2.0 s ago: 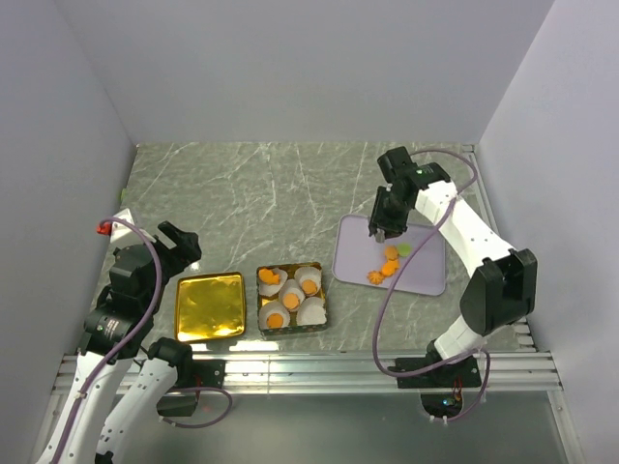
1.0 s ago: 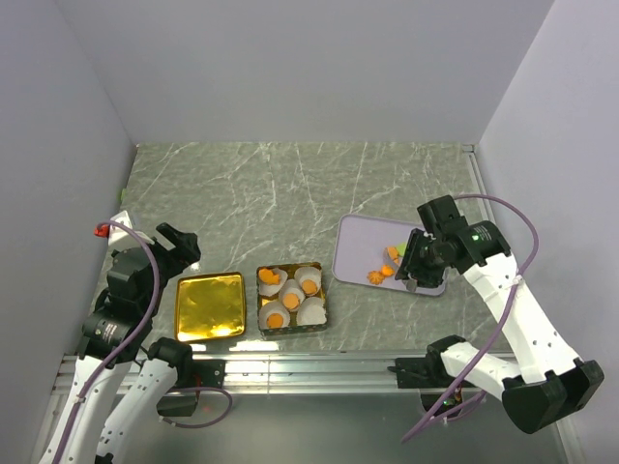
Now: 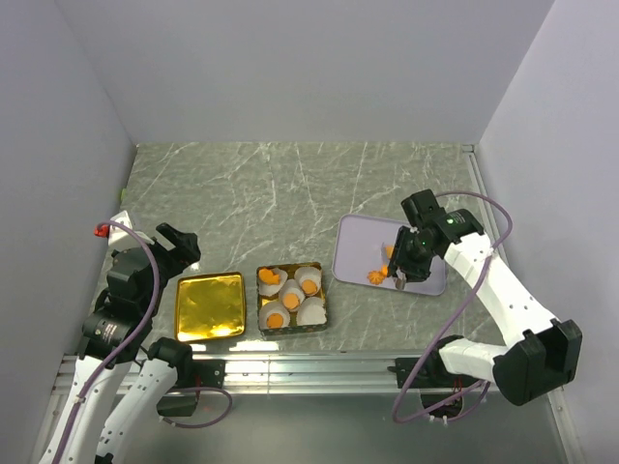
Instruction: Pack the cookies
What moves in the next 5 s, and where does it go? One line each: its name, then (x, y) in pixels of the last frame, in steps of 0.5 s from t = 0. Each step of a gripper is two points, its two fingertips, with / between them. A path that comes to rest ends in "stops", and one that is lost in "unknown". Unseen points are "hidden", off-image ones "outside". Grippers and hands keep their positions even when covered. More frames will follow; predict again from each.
metal tongs: (394, 267) (392, 262) (386, 252) (379, 243) (339, 272) (336, 300) (332, 309) (332, 297) (315, 244) (302, 190) (301, 177)
orange flower-shaped cookie: (392, 252) (390, 251) (376, 241) (362, 230) (312, 259) (310, 289) (310, 306) stops
robot's right gripper: (390, 275)/(403, 280) (389, 268)/(401, 273) (390, 244)/(401, 249) (380, 252)/(390, 257) (346, 286)/(355, 288) (341, 313)/(351, 314) (339, 319)/(355, 319) (340, 308)/(357, 308) (320, 265)/(338, 264) (302, 180)/(318, 184) (299, 182)/(314, 186)

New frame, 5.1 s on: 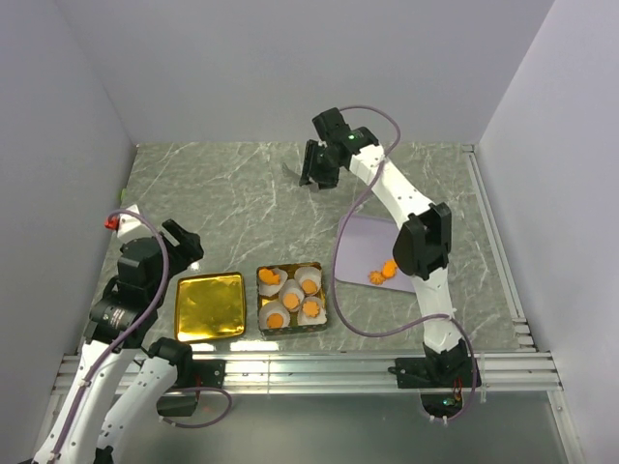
metal tongs: (302, 177) (308, 198) (308, 206) stops
green Christmas tin lid with gold inside: (210, 306) (210, 306) (210, 306) (210, 306) (210, 306) (210, 306) (208, 307) (195, 300) (213, 214) (227, 155) (235, 136)
robot's left gripper: (170, 249)/(196, 235) (171, 249)/(197, 235) (171, 249)/(199, 234) (192, 247)/(222, 228) (200, 282)/(217, 257) (201, 291)/(213, 269) (199, 293)/(211, 273) (208, 274)/(208, 274) (210, 197)/(210, 197) (223, 139)/(223, 139) (226, 121)/(226, 121)
robot's right gripper: (301, 185)/(315, 189) (300, 220)/(314, 223) (294, 224)/(321, 229) (315, 196)/(348, 202) (342, 230)/(375, 239) (342, 238)/(375, 244) (351, 255)/(384, 259) (357, 260)/(390, 264) (351, 227)/(384, 232) (318, 172)/(332, 187) (294, 140)/(291, 164)

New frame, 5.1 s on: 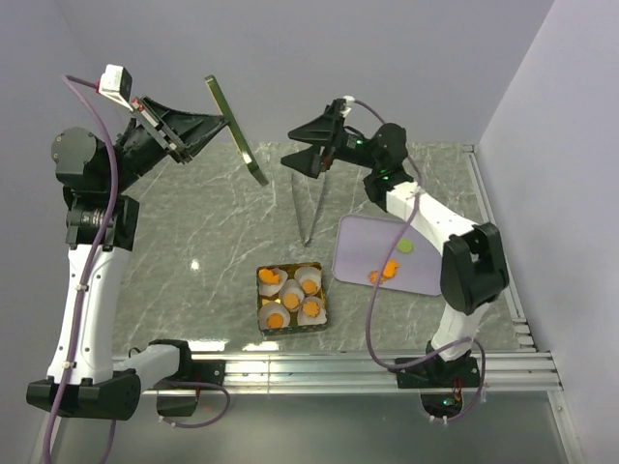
orange flower-shaped cookie: (310, 309) (310, 309) (310, 309) (310, 309) (310, 309) (310, 309) (310, 309) (310, 308) (313, 290) (315, 277) hidden
green Christmas tin lid with gold inside: (237, 130) (238, 125) (243, 125) (246, 140) (268, 180) (302, 231) (363, 245) (374, 261) (378, 267) (369, 261) (342, 239)
square cookie tin with paper cups: (291, 298) (291, 298) (291, 298) (291, 298) (291, 298) (291, 298) (291, 298) (291, 297) (293, 280) (297, 267) (298, 265)
robot's left gripper: (225, 117)/(225, 117) (226, 113)/(226, 113) (226, 113)/(226, 113) (225, 130)/(225, 128) (239, 180)/(241, 175) (239, 216)/(246, 205) (243, 275)/(253, 266) (253, 293)/(260, 291) (257, 280)/(258, 279) (265, 259)/(268, 258) (242, 226)/(263, 220)
robot's right gripper: (287, 135)/(280, 160) (256, 136)/(241, 161) (255, 130)/(243, 143) (267, 128)/(261, 134) (288, 161)/(287, 162) (313, 213)/(313, 215) (371, 233)/(372, 234) (382, 250)/(384, 251) (387, 258)/(389, 259) (376, 255)/(378, 256) (354, 229)/(354, 230)

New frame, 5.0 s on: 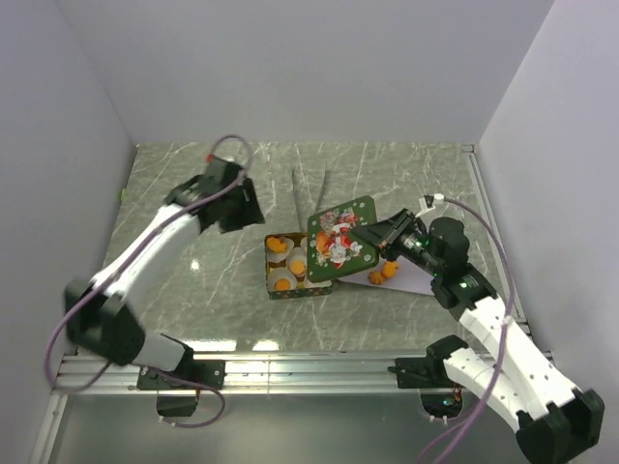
green Christmas tin lid with gold inside: (342, 239) (314, 243) (289, 251) (286, 251) (292, 256) (301, 255) (306, 259) stops
robot's left gripper: (242, 226)/(263, 220) (235, 262)/(256, 250) (246, 264)/(262, 255) (251, 271)/(266, 262) (261, 264)/(273, 257) (271, 258)/(282, 252) (276, 255)/(287, 250) (277, 254)/(288, 250) (278, 255)/(289, 251) (277, 257)/(288, 254) (276, 262)/(287, 259)
robot's right gripper: (354, 229)/(354, 230) (326, 228)/(326, 230) (295, 237)/(296, 238) (294, 236)/(295, 238) (300, 244)/(300, 245) (309, 242)/(311, 245) (310, 251)/(323, 267) (324, 261)/(342, 277) (335, 274)/(353, 289) (339, 270)/(350, 278) (337, 270)/(343, 274)

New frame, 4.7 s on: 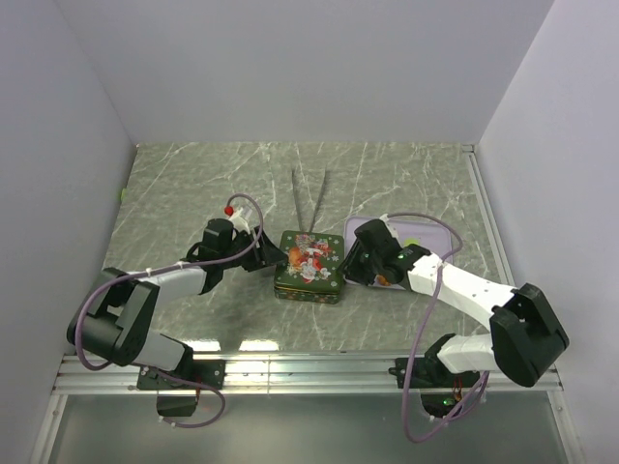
green Christmas tin lid with gold inside: (309, 261) (309, 259) (306, 263) (306, 266) (306, 271) (308, 275) (312, 278) (316, 281) stops
square cookie tin with paper cups: (309, 270) (309, 270) (306, 272) (306, 273) (306, 277) (308, 280) (312, 283) (316, 286) stops
robot's left gripper: (276, 261)/(287, 257) (276, 266)/(287, 263) (274, 273)/(285, 271) (272, 282)/(284, 280) (273, 288)/(286, 287) (275, 294)/(291, 294) (279, 303)/(298, 305) (285, 310)/(312, 317) (291, 314)/(320, 322) (288, 322)/(317, 330) (281, 320)/(309, 326)
robot's right gripper: (338, 270)/(346, 275) (337, 271)/(341, 274) (335, 274)/(339, 276) (335, 278)/(339, 280) (336, 280)/(340, 282) (336, 279)/(343, 284) (336, 280)/(347, 287) (340, 280)/(351, 287) (341, 280)/(357, 290) (341, 281)/(356, 291) (340, 282)/(361, 295)

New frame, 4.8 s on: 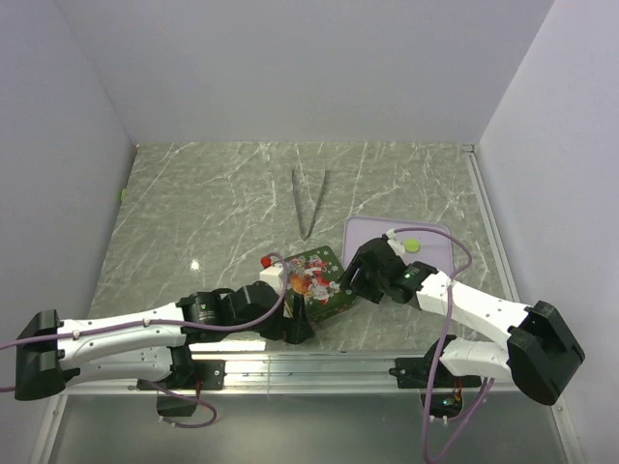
robot's left gripper: (285, 325)/(313, 332) (277, 304)/(307, 310) (263, 275)/(295, 278) (269, 258)/(299, 259) (265, 267)/(294, 267) (265, 268)/(294, 268) (262, 266)/(292, 266) (251, 261)/(281, 259) (226, 250)/(258, 247) (202, 239)/(237, 234) (186, 244)/(222, 238)
robot's right gripper: (340, 281)/(358, 292) (345, 286)/(368, 299) (355, 275)/(373, 284) (303, 271)/(303, 271) (294, 299)/(294, 299) (282, 310)/(282, 310) (275, 303)/(275, 303) (260, 283)/(264, 285) (282, 257)/(288, 257) (341, 247)/(359, 244) (372, 241)/(401, 241)

